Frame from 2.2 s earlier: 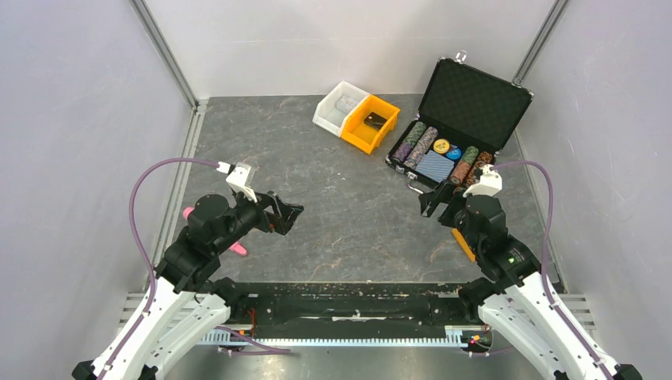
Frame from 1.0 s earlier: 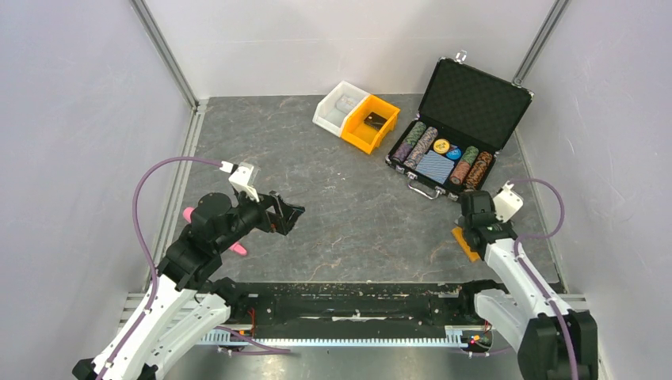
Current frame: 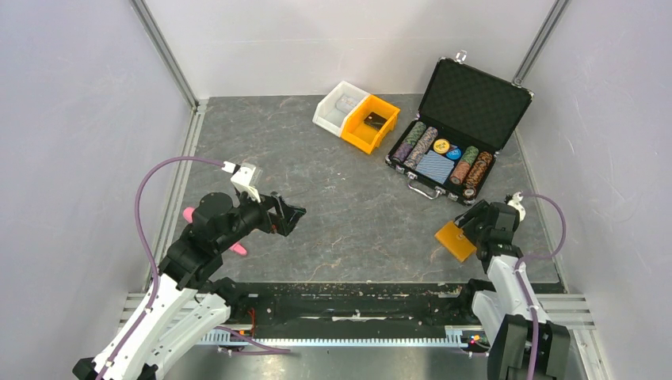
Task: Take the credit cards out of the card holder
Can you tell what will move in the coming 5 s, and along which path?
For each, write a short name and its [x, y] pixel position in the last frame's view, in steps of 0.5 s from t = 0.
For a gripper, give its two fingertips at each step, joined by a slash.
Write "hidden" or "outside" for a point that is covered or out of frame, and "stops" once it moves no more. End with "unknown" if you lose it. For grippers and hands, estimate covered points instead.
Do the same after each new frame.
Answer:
orange card holder: [457, 240] [434, 251] [427, 255] [413, 256] [391, 257] [371, 259] [360, 260] stops
robot's left gripper: [280, 199]/[304, 208] [280, 200]/[305, 208] [280, 200]/[305, 209] [283, 203]/[306, 213] [284, 205]/[308, 213] [291, 222]/[314, 223] [296, 240]/[318, 237] [289, 227]/[312, 225] [287, 227]/[311, 224] [293, 233]/[316, 230] [299, 241]/[319, 237]
robot's right gripper: [456, 219]/[469, 232] [422, 227]/[435, 237] [435, 222]/[458, 239] [423, 240]/[444, 255] [404, 245]/[421, 258] [364, 260]/[381, 266] [364, 254]/[379, 250] [355, 254]/[367, 244] [350, 258]/[360, 248] [355, 256]/[360, 253] [356, 254]/[356, 254]

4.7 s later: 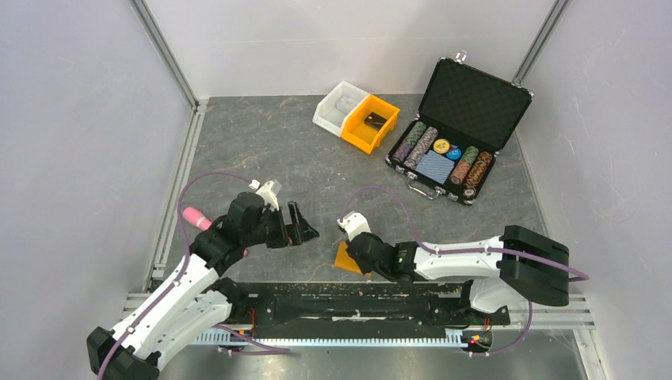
orange card holder: [355, 258] [355, 258] [355, 258] [355, 258] [354, 258] [352, 254] [349, 252] stops
robot's left gripper: [296, 237]/[317, 234] [300, 243]/[320, 238] [299, 241]/[319, 236] [298, 239]/[317, 234] [298, 240]/[317, 234] [299, 243]/[319, 236] [303, 248]/[322, 241] [305, 249]/[323, 242] [310, 248]/[330, 241] [317, 245]/[336, 239] [323, 244]/[339, 239]
robot's right gripper: [357, 254]/[358, 253] [351, 251]/[351, 251] [349, 249]/[357, 242] [350, 251]/[358, 244] [352, 252]/[357, 248] [355, 244]/[355, 244] [349, 240]/[349, 240] [367, 232]/[367, 232] [359, 234]/[359, 234] [355, 237]/[355, 237] [354, 237]/[354, 237]

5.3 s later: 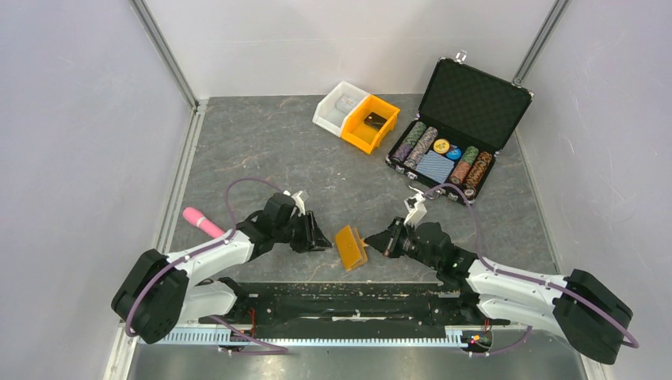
robot's right gripper: [366, 239]/[366, 239] [364, 245]/[364, 245] [356, 244]/[357, 244] [361, 244]/[361, 244] [374, 251]/[377, 251] [356, 238]/[363, 236] [342, 249]/[350, 246] [337, 256]/[348, 253] [338, 253]/[348, 250] [355, 250]/[367, 247] [347, 246]/[352, 243]

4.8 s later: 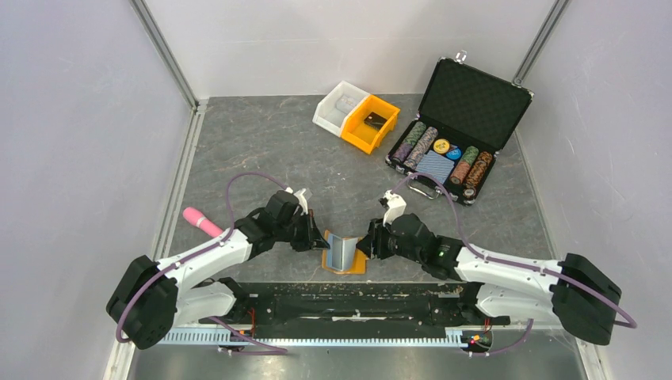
robot's left gripper: [328, 246]/[328, 246] [328, 246]/[328, 246] [313, 241]/[323, 239] [319, 238]/[327, 236] [331, 240]/[335, 239] [323, 254]/[324, 253] stops
robot's right gripper: [357, 244]/[365, 242] [343, 252]/[348, 250] [352, 257]/[356, 256] [352, 258]/[355, 257] [343, 256]/[346, 255] [348, 257]/[351, 256] [344, 258]/[347, 257] [340, 253]/[345, 252] [339, 254]/[344, 253] [339, 254]/[343, 254] [345, 253]/[345, 253]

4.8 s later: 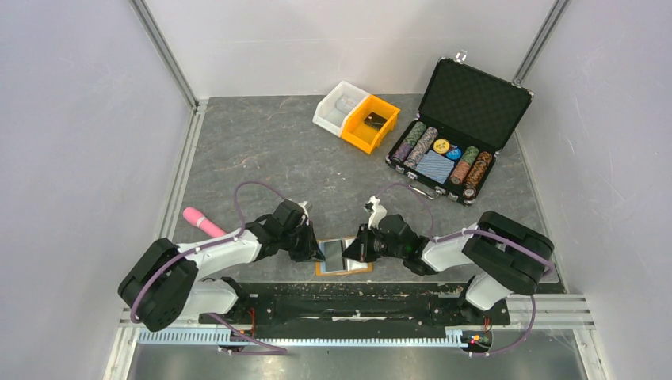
black credit card: [334, 255] [340, 254] [348, 252] [353, 246] [356, 239] [353, 235] [351, 231] [355, 236] [352, 231] [356, 241] [355, 234]
robot's left gripper: [323, 259]/[323, 259] [325, 258]/[325, 258] [325, 258]/[326, 258] [324, 247]/[332, 246] [336, 237]/[347, 245] [349, 242]/[359, 262] [351, 239]/[360, 257] [351, 242]/[351, 242] [344, 231]/[344, 231] [348, 243]/[348, 243] [338, 222]/[338, 222]
robot's right gripper: [343, 254]/[343, 254] [346, 253]/[346, 253] [356, 250]/[356, 250] [364, 247]/[364, 247] [364, 238]/[364, 238] [362, 233]/[362, 233] [360, 233]/[360, 233] [362, 233]/[365, 234] [376, 225]/[384, 220] [368, 236]/[375, 225] [366, 238]/[370, 228]

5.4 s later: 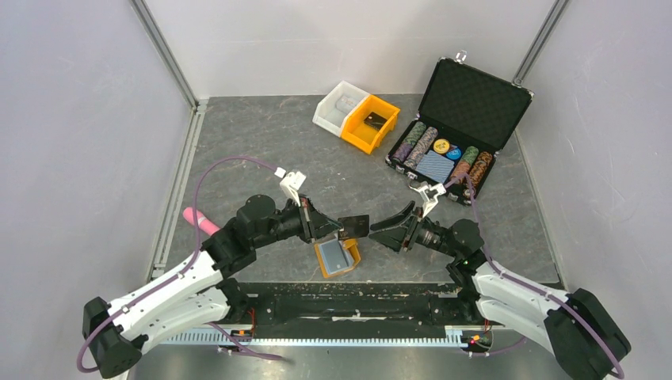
black credit card: [354, 227] [358, 202] [361, 164] [362, 133] [365, 115] [368, 115] [370, 117] stops
robot's left gripper: [342, 224]/[342, 224] [342, 221]/[344, 221] [324, 229]/[333, 229] [324, 251]/[331, 251] [336, 251]/[344, 252] stops
robot's right gripper: [368, 234]/[370, 227] [369, 228]/[369, 228] [373, 167]/[373, 167] [363, 128]/[363, 128] [369, 119]/[369, 119] [376, 113]/[376, 113] [378, 114]/[378, 114] [379, 115]/[379, 116] [384, 112]/[384, 112] [383, 110]/[384, 112] [387, 107]/[388, 109]

